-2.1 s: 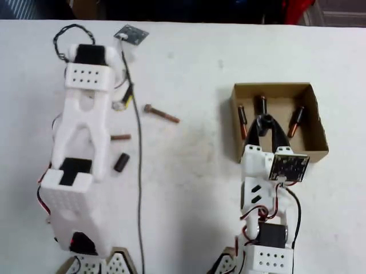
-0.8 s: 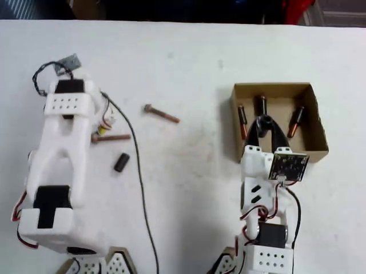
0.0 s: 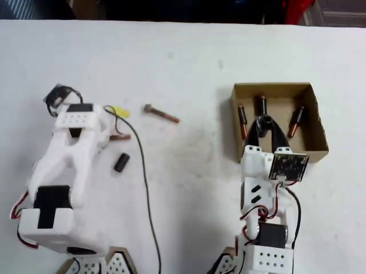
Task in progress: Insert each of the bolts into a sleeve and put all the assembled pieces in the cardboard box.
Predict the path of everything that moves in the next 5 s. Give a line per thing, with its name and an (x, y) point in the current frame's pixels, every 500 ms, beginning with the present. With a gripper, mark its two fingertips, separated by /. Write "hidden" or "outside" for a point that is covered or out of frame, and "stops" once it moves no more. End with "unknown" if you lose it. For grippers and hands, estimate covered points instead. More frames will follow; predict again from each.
copper bolt: (111, 138) (111, 139) (110, 141) (107, 135) (105, 129) (107, 138) (112, 140) (113, 139) (112, 122) (115, 109) (124, 98)
black sleeve: (264, 126) (264, 126) (264, 126) (264, 126) (264, 126) (264, 126) (251, 127) (228, 130) (197, 140) (175, 145) (161, 150)
left gripper: (94, 142)/(128, 114) (95, 143)/(117, 121) (97, 142)/(107, 129) (98, 134)/(105, 128) (99, 125)/(108, 122) (103, 131)/(112, 132) (109, 133)/(118, 135) (112, 132)/(122, 136) (109, 117)/(120, 118) (110, 105)/(122, 106) (119, 94)/(133, 95)
right gripper: (257, 119)/(271, 118) (257, 119)/(271, 118) (257, 119)/(271, 118) (257, 119)/(271, 118) (257, 119)/(271, 118) (257, 119)/(270, 119) (245, 122)/(258, 120) (220, 125)/(234, 122) (189, 138)/(202, 132) (166, 143)/(180, 136) (152, 149)/(167, 141)

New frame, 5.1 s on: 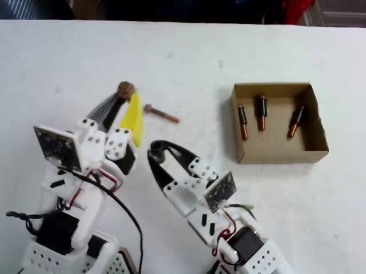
copper bolt: (126, 95) (147, 102) (144, 105) (143, 111) (147, 120) (150, 123) (155, 131) (162, 148) (164, 151) (169, 151) (196, 144)
black sleeve: (158, 152) (159, 152) (159, 153) (161, 152) (164, 150) (165, 150) (164, 151) (163, 152) (163, 152) (168, 151) (195, 144)
left gripper: (121, 92)/(135, 92) (141, 98)/(156, 99) (138, 101)/(153, 103) (138, 107)/(152, 109) (141, 117)/(157, 119) (144, 120)/(159, 122) (148, 125)/(165, 129) (153, 136)/(176, 144) (146, 131)/(186, 148) (106, 115)/(121, 119) (97, 125)/(102, 127)
right gripper: (149, 151)/(164, 143) (150, 151)/(164, 143) (150, 154)/(164, 144) (152, 154)/(165, 143) (155, 151)/(168, 140) (155, 151)/(168, 141) (155, 151)/(169, 141) (155, 151)/(169, 141) (155, 151)/(169, 141) (160, 149)/(174, 140) (187, 141)/(201, 134)

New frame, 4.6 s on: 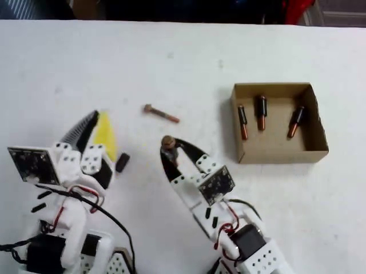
copper bolt: (170, 151) (202, 142) (229, 142) (239, 131) (252, 107) hidden hidden hidden (271, 114) stops
black sleeve: (170, 151) (202, 142) (228, 141) (239, 130) (252, 105) hidden hidden hidden (272, 107) stops
assembled copper bolt in black sleeve: (261, 112) (261, 112) (261, 112) (261, 112) hidden hidden hidden (255, 114) (250, 115) stops
left gripper: (97, 111)/(105, 112) (97, 129)/(102, 130) (102, 141)/(105, 142) (104, 147)/(107, 148) (106, 154)/(109, 155) (107, 157)/(110, 157) (107, 159)/(110, 159) (108, 161)/(111, 161) (105, 161)/(108, 161) (98, 160)/(100, 160) (90, 160)/(92, 160)
right gripper: (161, 148)/(176, 140) (193, 139)/(208, 133) (220, 136)/(237, 130) (229, 125)/(247, 120) (245, 106)/(259, 102) (254, 104)/(268, 102) (262, 107)/(275, 107) (266, 108)/(280, 109) (255, 108)/(269, 108) (228, 111)/(242, 108) (202, 115)/(215, 107)

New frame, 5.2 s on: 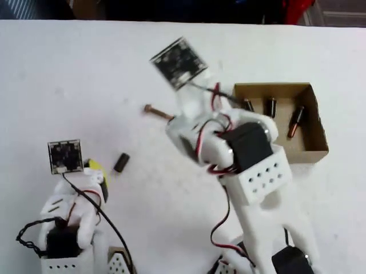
left gripper: (87, 160)/(90, 160) (80, 165)/(83, 165) (71, 168)/(74, 168) (67, 170)/(70, 169) (66, 171)/(69, 170) (63, 172)/(66, 171) (61, 172)/(64, 172) (59, 173)/(62, 173) (56, 175)/(59, 175) stops
right gripper: (193, 116)/(206, 107) (169, 138)/(181, 128) (156, 152)/(169, 139) (148, 160)/(163, 143) (141, 167)/(158, 144) (137, 170)/(153, 146) (137, 172)/(156, 148) (132, 172)/(153, 148) (122, 170)/(143, 145) (122, 170)/(131, 145) (121, 168)/(120, 144)

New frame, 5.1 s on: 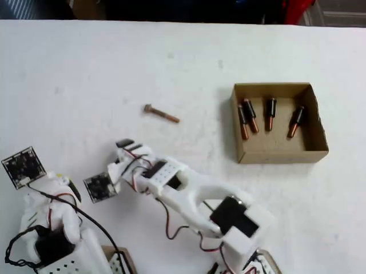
right gripper: (120, 167)/(118, 144) (119, 164)/(122, 149) (117, 162)/(126, 154) (129, 161)/(136, 152) (174, 159)/(177, 148) (180, 154)/(187, 145) (186, 148)/(197, 141) (186, 144)/(198, 137) (187, 141)/(199, 133) (189, 138)/(201, 131) (192, 136)/(203, 129)

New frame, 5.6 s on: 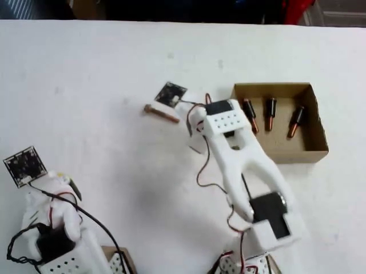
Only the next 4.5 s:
black sleeve: hidden hidden hidden hidden (215, 138) (212, 133) (210, 127) (211, 123) (213, 121) (222, 120)
left gripper: (57, 175)/(60, 174) (64, 174)/(67, 174) (72, 174)/(75, 174) (74, 173)/(77, 173) (76, 173)/(78, 173) (79, 169)/(82, 169) (81, 163)/(84, 163) (93, 158)/(97, 159) (121, 145)/(126, 147) (137, 126)/(144, 127)
right gripper: (194, 134)/(206, 127) (204, 140)/(215, 132) (213, 145)/(225, 137) (212, 143)/(225, 136) (208, 140)/(222, 133) (204, 133)/(218, 127) (201, 127)/(216, 122) (202, 122)/(217, 117) (205, 120)/(220, 115) (213, 119)/(229, 114)

